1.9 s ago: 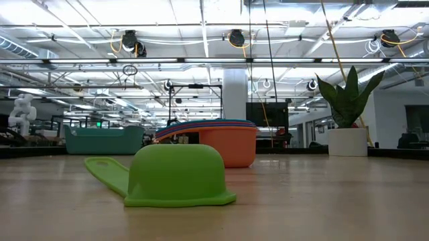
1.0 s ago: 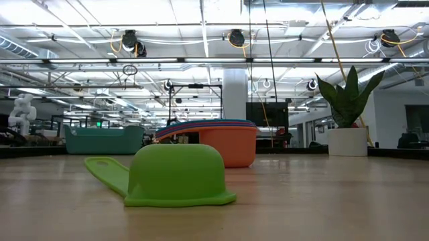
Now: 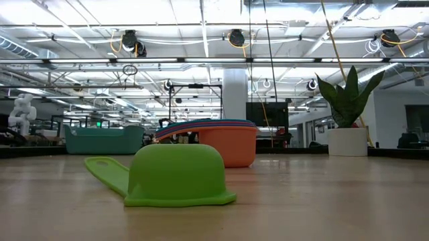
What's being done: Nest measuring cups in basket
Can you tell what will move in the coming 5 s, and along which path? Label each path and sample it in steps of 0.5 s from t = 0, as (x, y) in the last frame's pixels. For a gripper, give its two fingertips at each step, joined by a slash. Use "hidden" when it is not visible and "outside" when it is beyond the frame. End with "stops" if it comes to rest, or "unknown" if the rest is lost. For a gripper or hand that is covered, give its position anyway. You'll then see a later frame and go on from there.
robot's left gripper: outside outside outside (164, 37)/(164, 37) (161, 50)/(161, 49) (158, 51)/(158, 51) (162, 49)/(162, 46) outside outside outside outside
robot's right gripper: outside outside outside outside (251, 5)/(253, 11) (243, 27)/(243, 28) (238, 26)/(238, 26) outside outside outside outside

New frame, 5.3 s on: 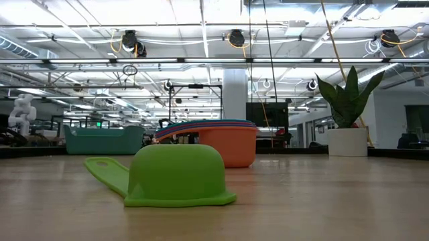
yellow measuring cup: hidden hidden hidden hidden (224, 30) (225, 58) (226, 85) (224, 100) (220, 107) (217, 120) (216, 129)
robot's left gripper: outside outside outside outside (194, 13)/(194, 14) (202, 49)/(202, 49) (208, 59)/(207, 61) (206, 58)/(202, 71) (196, 75)/(187, 96) (177, 98)/(168, 114) (157, 110)/(147, 125)

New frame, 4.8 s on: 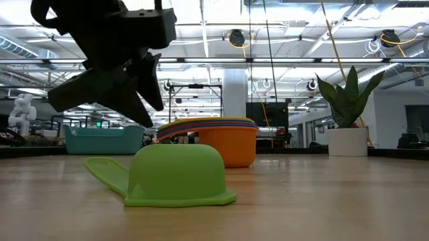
robot's left gripper: (162, 109)/(152, 125) (144, 112)/(139, 125) (151, 129)/(149, 138) (167, 139)/(170, 145) (174, 143)/(175, 144) (176, 138)/(180, 142) (138, 136)/(130, 145) (86, 122)/(50, 135) (83, 94)/(29, 117) (97, 115)/(55, 143) (114, 135)/(87, 156)

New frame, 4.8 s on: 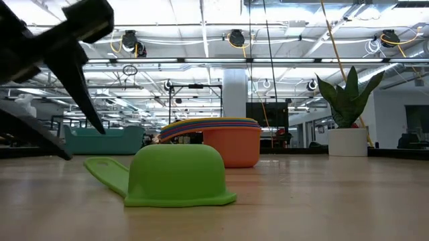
green measuring cup: (167, 177) (167, 177) (167, 177) (184, 159) (196, 79) hidden (235, 22) (230, 46) (222, 81) (216, 99) (217, 105)
robot's left gripper: (104, 132)/(73, 155) (123, 141)/(96, 161) (121, 154)/(92, 174) (107, 174)/(99, 180) (159, 65)/(158, 67) outside outside (172, 62)/(172, 61) (178, 80)/(178, 80) (173, 95)/(173, 94) (177, 100)/(176, 96)

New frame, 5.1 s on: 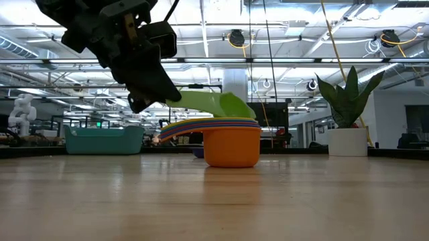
green measuring cup: (218, 106) (217, 125) stops
robot's left gripper: (178, 102)/(178, 99) (179, 109)/(179, 102) (183, 108)/(183, 96) (171, 84)/(173, 76) (179, 106)/(186, 107) (177, 136)/(185, 139) (180, 140)/(184, 141) (180, 140)/(183, 142) (162, 144)/(166, 147) (127, 148)/(126, 154) (126, 158)/(126, 164)
robot's right gripper: outside outside outside outside outside outside outside outside (291, 37)/(291, 40) (253, 96)/(257, 95) (235, 119)/(237, 119)

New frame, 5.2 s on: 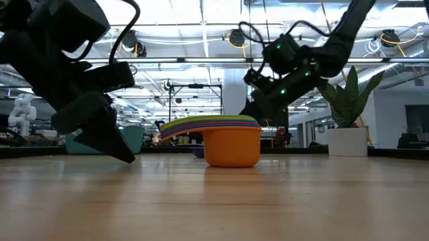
purple measuring cup: (210, 151) (210, 151) (210, 151) (210, 149) (215, 131) (229, 93) (253, 78) (272, 77) (269, 50) (258, 8) hidden
robot's left gripper: (132, 156)/(133, 161) (135, 155)/(137, 160) (135, 155)/(136, 160) (138, 153)/(140, 156) (140, 153)/(142, 156) (149, 145)/(154, 146) (160, 103)/(165, 97) (183, 28)/(189, 11) (178, 4)/outside outside outside
robot's right gripper: (230, 130)/(234, 129) (232, 159)/(237, 156) (232, 160)/(235, 158) (232, 160)/(234, 158) (233, 141)/(235, 141) (251, 102)/(251, 105) (284, 85)/(282, 89) (312, 95)/(309, 101) (303, 63)/(302, 72) (283, 17)/(283, 28) outside/(296, 3)

